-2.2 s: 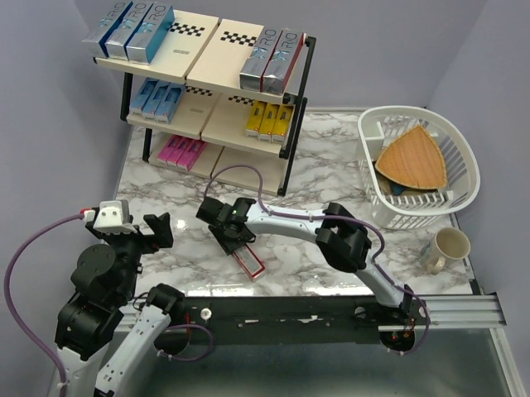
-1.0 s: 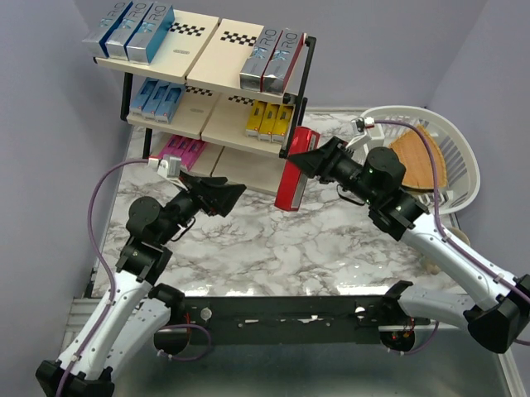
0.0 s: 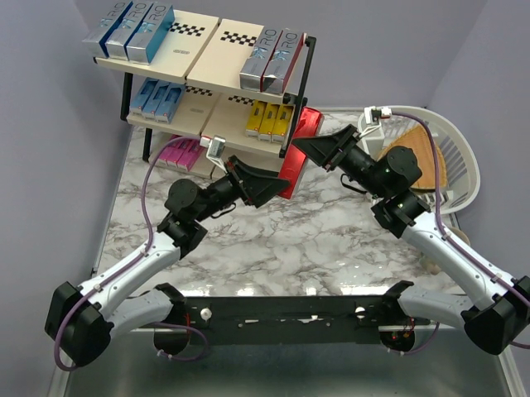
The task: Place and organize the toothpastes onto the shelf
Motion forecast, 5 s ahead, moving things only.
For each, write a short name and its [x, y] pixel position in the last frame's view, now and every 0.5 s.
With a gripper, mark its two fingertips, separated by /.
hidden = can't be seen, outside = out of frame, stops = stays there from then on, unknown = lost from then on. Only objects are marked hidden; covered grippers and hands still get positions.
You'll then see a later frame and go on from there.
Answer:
red and silver toothpaste box: [299, 153] [298, 152] [297, 153] [269, 132] [232, 93] [227, 55] [228, 31] [231, 42] [234, 52] stops
blue and silver toothpaste box: [108, 29] [108, 29] [108, 29] [108, 29] [108, 29] [108, 29] [108, 29] [105, 36] [102, 43] [123, 134] [123, 134]
robot's left gripper: [282, 173]/[289, 180] [289, 175]/[293, 181] [291, 178]/[293, 181] [279, 174]/[285, 180] [218, 127]/[234, 133] [193, 69]/[212, 73] [209, 65]/[226, 69] [214, 59]/[231, 62] [215, 57]/[235, 60] [210, 52]/[238, 54] [195, 29]/[219, 21]
robot's right gripper: [295, 138]/[298, 140] [292, 138]/[296, 138] [292, 139]/[295, 138] [290, 144]/[301, 137] [320, 148]/[342, 134] [320, 159]/[345, 143] [321, 165]/[346, 148] [320, 165]/[345, 148] [321, 167]/[346, 150] stops

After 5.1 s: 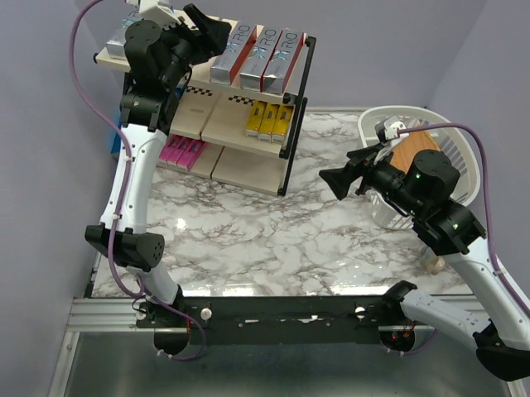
robot's left gripper: [204, 31]/[226, 23] [220, 41]/[236, 32] [229, 39]/[243, 32] [233, 42]/[247, 34] [188, 34]/[211, 26] [96, 132]/[118, 112] [111, 180]/[114, 154] [109, 170]/[108, 145] [118, 164]/[117, 140] [116, 165]/[125, 143] [100, 161]/[122, 146]
robot's right gripper: [322, 169]/[347, 152] [323, 168]/[350, 152] [319, 166]/[346, 151] [319, 166]/[346, 151] [320, 166]/[347, 150] [319, 172]/[346, 155] [318, 179]/[344, 164] [318, 179]/[345, 167] [325, 176]/[352, 168] [324, 179]/[351, 172] [325, 186]/[350, 178]

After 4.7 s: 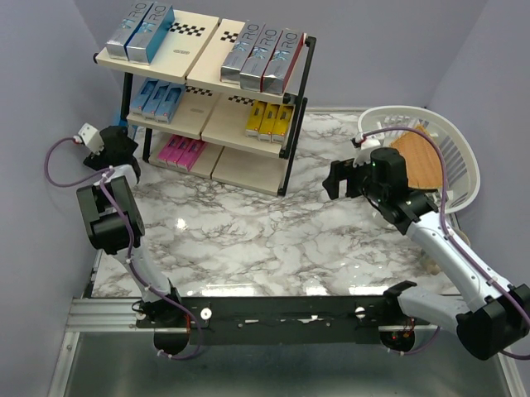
red and silver toothpaste box: [243, 51] [243, 51] [243, 51] [243, 51] [243, 51] [243, 51] [259, 50] [294, 51] stops
beige three-tier shelf: [210, 106] [210, 106] [210, 106] [210, 106] [210, 106] [210, 106] [224, 104] [254, 103] stops
robot's left gripper: [107, 165]/[121, 145] [98, 161]/[122, 151] [107, 164]/[132, 159] [107, 155]/[132, 155] [110, 154]/[135, 158] [114, 154]/[138, 159] [120, 152]/[144, 159] [138, 150]/[161, 162] [124, 155]/[150, 162] [99, 125]/[127, 123] [112, 135]/[136, 130]
robot's right gripper: [324, 182]/[351, 174] [325, 194]/[350, 187] [322, 203]/[346, 196] [319, 205]/[342, 197] [316, 206]/[338, 198] [315, 206]/[337, 198] [315, 206]/[337, 198] [316, 202]/[338, 194] [316, 195]/[339, 186] [313, 195]/[336, 189] [311, 195]/[333, 191]

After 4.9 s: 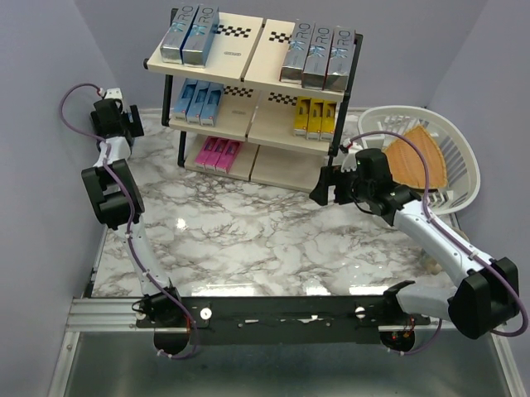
robot's left gripper: [109, 132]/[134, 128] [119, 136]/[142, 131] [120, 140]/[143, 134] [143, 143]/[166, 141] [122, 138]/[147, 135] [115, 141]/[139, 139] [126, 142]/[149, 140] [147, 144]/[170, 142] [122, 134]/[147, 130] [122, 144]/[145, 143] [133, 146]/[143, 146]
robot's right gripper: [311, 195]/[334, 191] [309, 191]/[332, 187] [309, 190]/[332, 185] [308, 188]/[331, 182] [308, 189]/[331, 182] [308, 189]/[331, 183] [307, 189]/[329, 183] [305, 187]/[328, 180] stops

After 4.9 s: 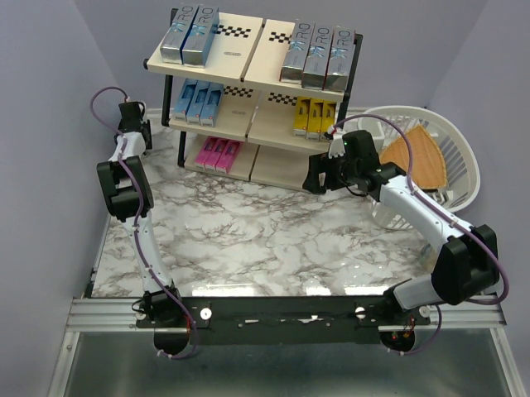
blue and silver toothpaste box: hidden hidden hidden [126, 29] [167, 27] [219, 26] [238, 28] [237, 39] [229, 45] stops
robot's left gripper: [130, 147]/[143, 146] [137, 149]/[148, 149] [124, 133]/[136, 132] [112, 83]/[128, 84] [132, 43]/[152, 50] [195, 37]/[209, 48] [214, 46]/[224, 58] [215, 52]/[226, 68] [214, 47]/[233, 72] [211, 32]/[244, 57] [160, 53]/[194, 37]

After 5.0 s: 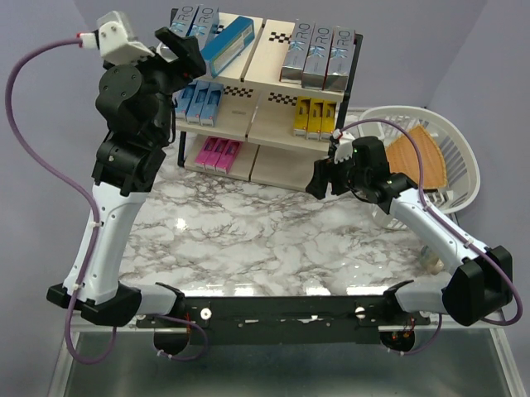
robot's left gripper: [160, 53]/[194, 37] [190, 74]/[200, 45] [202, 75]/[208, 45] [204, 75]/[208, 49] [204, 73]/[207, 54] [200, 69]/[206, 54] [216, 57]/[233, 55] [210, 56]/[230, 57] [212, 59]/[238, 62] [203, 58]/[237, 62] [184, 33]/[227, 36]

